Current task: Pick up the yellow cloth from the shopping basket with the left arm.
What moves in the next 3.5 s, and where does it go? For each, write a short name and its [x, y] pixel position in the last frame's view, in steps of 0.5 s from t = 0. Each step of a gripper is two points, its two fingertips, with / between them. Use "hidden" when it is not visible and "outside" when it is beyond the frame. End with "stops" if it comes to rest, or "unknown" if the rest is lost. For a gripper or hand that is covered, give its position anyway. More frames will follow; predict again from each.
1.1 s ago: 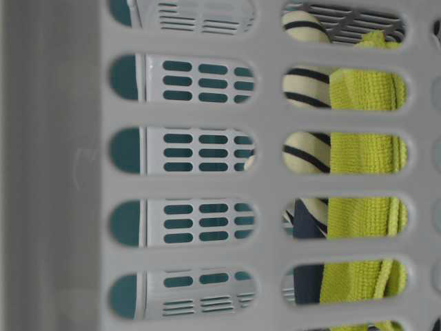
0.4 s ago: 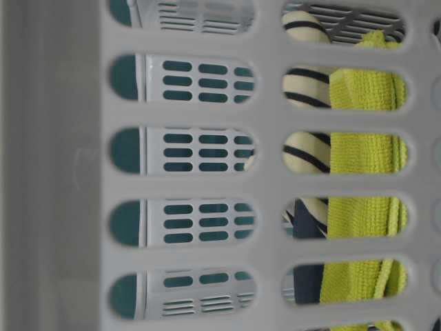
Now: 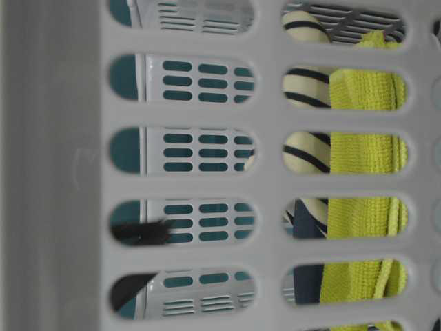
yellow cloth: [365, 185] [365, 185] [367, 181] [177, 178] hidden hidden hidden hidden
robot gripper: [172, 221]/[170, 237] [367, 199]/[366, 218] [393, 190]/[402, 207] [173, 190]/[177, 200] outside outside outside outside

